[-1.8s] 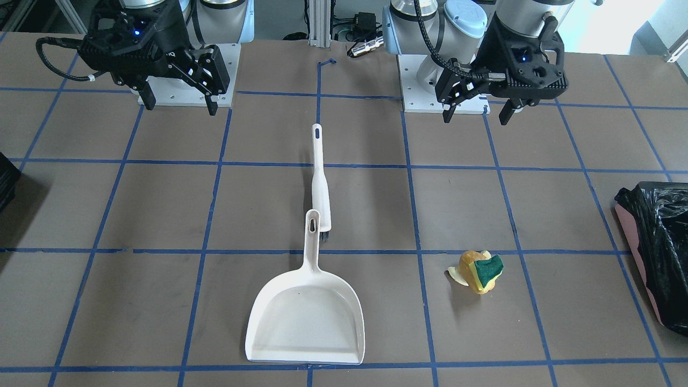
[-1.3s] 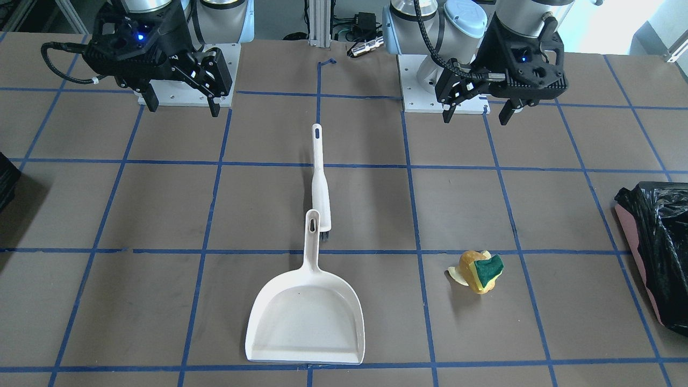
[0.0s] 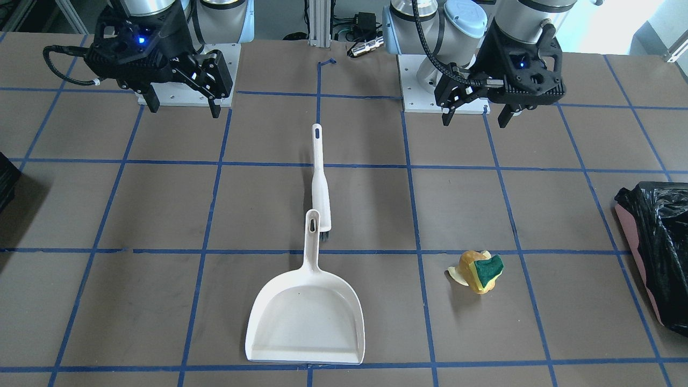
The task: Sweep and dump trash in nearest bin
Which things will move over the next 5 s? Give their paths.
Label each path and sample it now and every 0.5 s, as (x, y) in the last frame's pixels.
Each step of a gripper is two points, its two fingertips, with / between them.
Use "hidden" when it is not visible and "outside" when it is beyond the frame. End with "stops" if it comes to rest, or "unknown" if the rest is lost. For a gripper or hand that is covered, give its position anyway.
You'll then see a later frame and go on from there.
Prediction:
robot's left gripper: (497, 125)/(446, 124) (497, 124)/(446, 122) (504, 133)/(454, 132) (499, 171)/(449, 170) (455, 200)/(405, 199) (401, 225)/(353, 223) (364, 235)/(318, 233) (346, 235)/(301, 234) (333, 238)/(292, 234) (330, 241)/(292, 234) (320, 238)/(295, 233)
robot's right gripper: (215, 114)/(158, 108) (216, 114)/(159, 108) (225, 115)/(170, 110) (234, 124)/(183, 119) (241, 144)/(195, 140) (266, 145)/(223, 140) (300, 140)/(260, 137) (329, 138)/(292, 138) (334, 141)/(299, 142) (332, 142)/(303, 143) (323, 144)/(313, 144)

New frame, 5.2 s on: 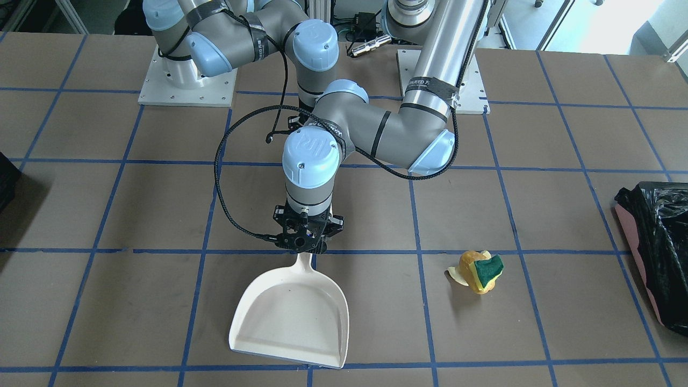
white dustpan: (292, 307) (292, 309) (295, 314) (306, 327) (344, 333) (430, 328) (503, 311) (550, 289) (589, 268) (591, 250) (584, 255)
white hand brush: hidden hidden hidden hidden (285, 195) (299, 218) (326, 232) (366, 226) (401, 218) (418, 202) (433, 208)
robot's left gripper: (317, 236)/(299, 233) (314, 235)/(299, 232) (314, 237)/(299, 235) (318, 242)/(303, 239) (364, 260)/(347, 255) (452, 251)/(433, 245) (542, 227)/(522, 220) (613, 212)/(594, 203) (651, 208)/(635, 195) (666, 209)/(654, 195) (659, 233)/(649, 219)
robot's right gripper: (322, 144)/(313, 144) (322, 144)/(312, 144) (323, 151)/(313, 148) (317, 156)/(309, 152) (319, 162)/(312, 156) (342, 190)/(335, 182) (369, 213)/(362, 205) (406, 206)/(398, 200) (433, 178)/(424, 173) (445, 161)/(435, 157) (453, 167)/(443, 163)

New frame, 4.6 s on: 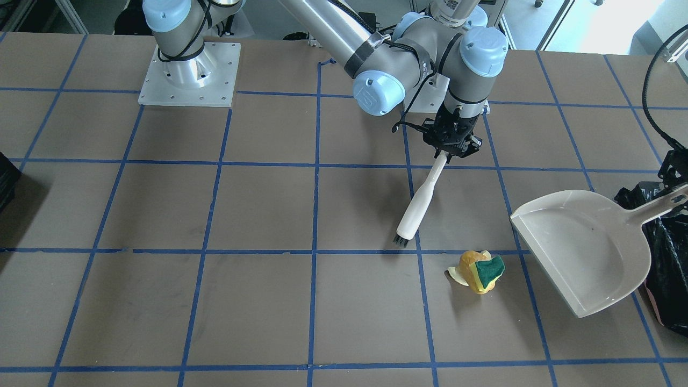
white dustpan: (591, 246) (582, 258) (570, 271) (559, 277) (551, 282) (546, 282) (542, 282) stops
white hand brush: (421, 198) (437, 211) (451, 221) (454, 224) (455, 225) (450, 231) (449, 239) (486, 263) (505, 263) (493, 263) (460, 263)
yellow and green sponge: (488, 271) (488, 271) (488, 271) (488, 271) (488, 271) (488, 271) (492, 278) (524, 322) (536, 319) (527, 315) (505, 312)
golden brown bread roll: (474, 271) (474, 271) (474, 271) (474, 271) (474, 271) (474, 271) (479, 274) (523, 297) (546, 301) (550, 304) (540, 306)
pale curved peel: (467, 272) (467, 272) (467, 272) (467, 272) (467, 272) (467, 272) (471, 272) (510, 270) (525, 265) (531, 264) (531, 264)
robot's left gripper: (666, 213)/(654, 199) (657, 238)/(648, 224) (647, 260)/(640, 246) (631, 276)/(625, 262) (622, 279)/(616, 264) (615, 282)/(610, 267) (613, 283)/(608, 268) stops
robot's right gripper: (446, 161)/(436, 157) (457, 170)/(447, 166) (471, 183)/(461, 180) (473, 185)/(463, 181) (472, 185)/(462, 182) (469, 185)/(459, 181) (468, 196)/(459, 192) (491, 206)/(480, 205) (489, 206)/(479, 209) (477, 197)/(467, 198) (450, 184)/(439, 185)

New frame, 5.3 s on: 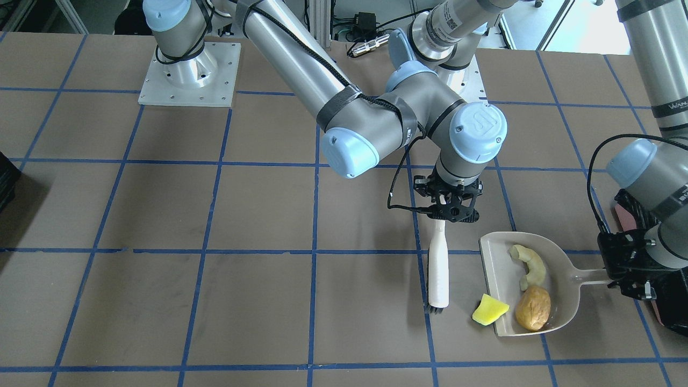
white dustpan: (539, 282) (539, 282) (539, 282) (539, 282) (539, 282) (539, 282) (539, 279) (556, 272) (610, 256) (641, 233) (669, 209)
white hand brush: (439, 263) (459, 271) (479, 280) (492, 282) (497, 278) (502, 273) (450, 256) (362, 210) (321, 182) stops
yellow and green sponge: (490, 310) (498, 305) (506, 301) (509, 298) (508, 295) (507, 293) (508, 287) (528, 281) (584, 267) hidden hidden
golden brown bread roll: (533, 307) (533, 307) (533, 307) (534, 307) (534, 307) (535, 307) (535, 305) (553, 298) (614, 282) hidden hidden
pale curved peel: (531, 264) (531, 264) (531, 264) (531, 264) (531, 264) (531, 264) (531, 261) (545, 253) (592, 236) hidden hidden
robot's left gripper: (609, 285)/(605, 270) (608, 285)/(604, 270) (608, 285)/(603, 271) (608, 285)/(604, 271) (609, 285)/(604, 270) (609, 284)/(605, 270) (611, 282)/(607, 268) (622, 272)/(616, 257) (681, 241)/(671, 227) outside outside
robot's right gripper: (446, 201)/(435, 200) (473, 228)/(462, 225) (470, 223)/(458, 224) (454, 221)/(444, 225) (454, 216)/(446, 223) (473, 208)/(463, 214) (442, 202)/(430, 205) (352, 148)/(341, 149) (316, 129)/(306, 129) stops

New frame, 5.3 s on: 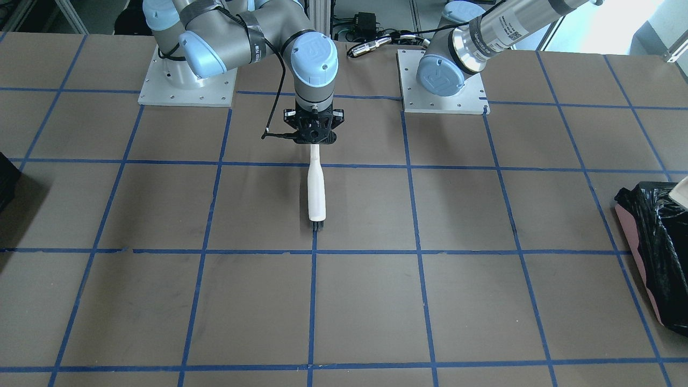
white dustpan: (686, 193) hidden hidden hidden hidden hidden hidden hidden (675, 269) (631, 299) (558, 349)
robot's left gripper: outside outside outside outside outside outside outside outside outside outside (597, 264)/(574, 256)
robot's right gripper: (319, 131)/(308, 131) (326, 131)/(299, 130) (328, 132)/(299, 132) (330, 132)/(292, 130) (288, 123)/(236, 117) (186, 124)/(127, 118) (178, 132)/(121, 125) (181, 136)/(126, 131) (180, 143)/(123, 138) stops

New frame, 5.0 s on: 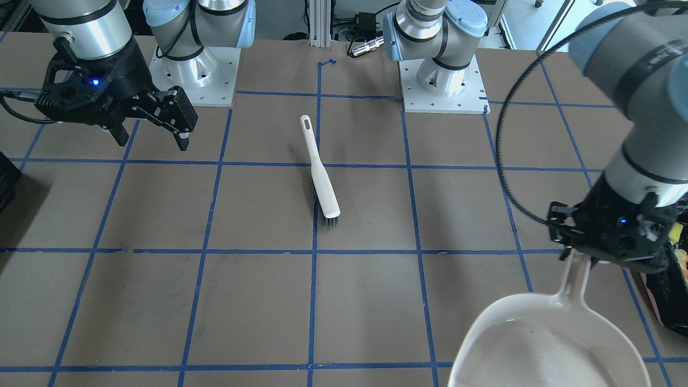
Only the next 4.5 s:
white dustpan: (553, 353) (425, 331) (330, 310) (303, 290) (306, 291) (310, 295) (312, 299) (313, 301) (310, 299) (307, 297)
robot's left gripper: (584, 264)/(561, 256) (432, 251)/(413, 247) (351, 226)/(335, 221) (333, 213)/(319, 209) (332, 218)/(318, 215) (332, 223)/(317, 221) (330, 230)/(315, 228) (328, 229)/(314, 228) (325, 227)/(311, 226) (326, 224)/(300, 222)

